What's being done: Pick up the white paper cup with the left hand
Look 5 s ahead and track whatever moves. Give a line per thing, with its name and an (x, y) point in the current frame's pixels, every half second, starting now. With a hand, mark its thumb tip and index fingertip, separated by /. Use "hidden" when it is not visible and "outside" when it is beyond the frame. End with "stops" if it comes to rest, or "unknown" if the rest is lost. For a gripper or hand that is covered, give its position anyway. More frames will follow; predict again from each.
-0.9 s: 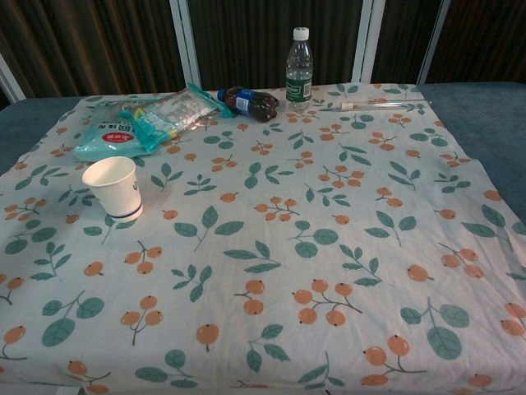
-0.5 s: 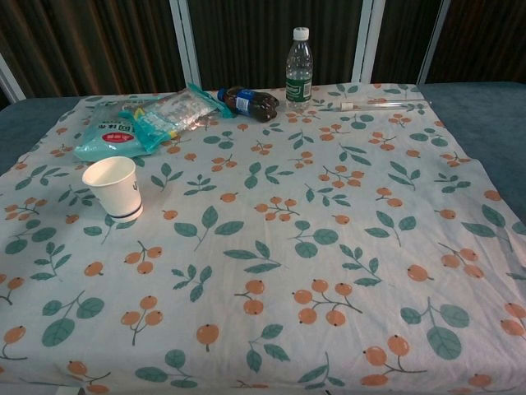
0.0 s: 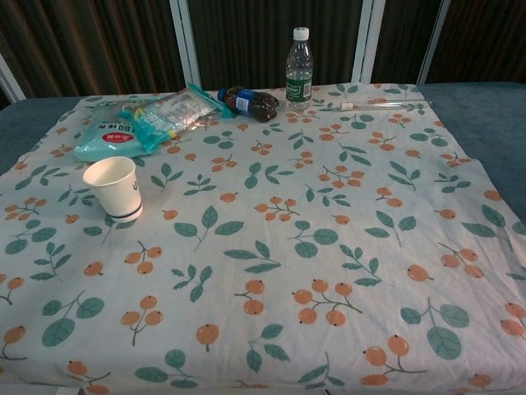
white paper cup: (115, 188) (115, 188) (115, 188) (115, 188) (117, 188) (123, 187) (135, 184) (139, 190) (130, 200) (134, 198) (139, 196)
left robot hand: outside outside (97, 195)/(161, 152) (92, 199)/(154, 162) (99, 196)/(148, 170) (109, 190)/(148, 168) (122, 186)/(153, 158) (124, 194)/(149, 159) (115, 203)/(149, 158) (117, 193)/(175, 158) (123, 203)/(191, 180)

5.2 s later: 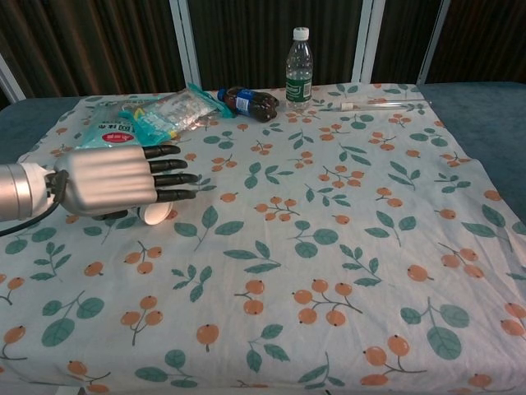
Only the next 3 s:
white paper cup: (141, 194) (145, 193) (144, 191) (142, 184) (136, 180) (129, 187) (127, 192)
left robot hand: (127, 213)/(195, 194) (128, 207)/(193, 184) (132, 204)/(179, 183) (137, 192)/(163, 165) (132, 185)/(143, 147) (128, 188)/(139, 144) outside

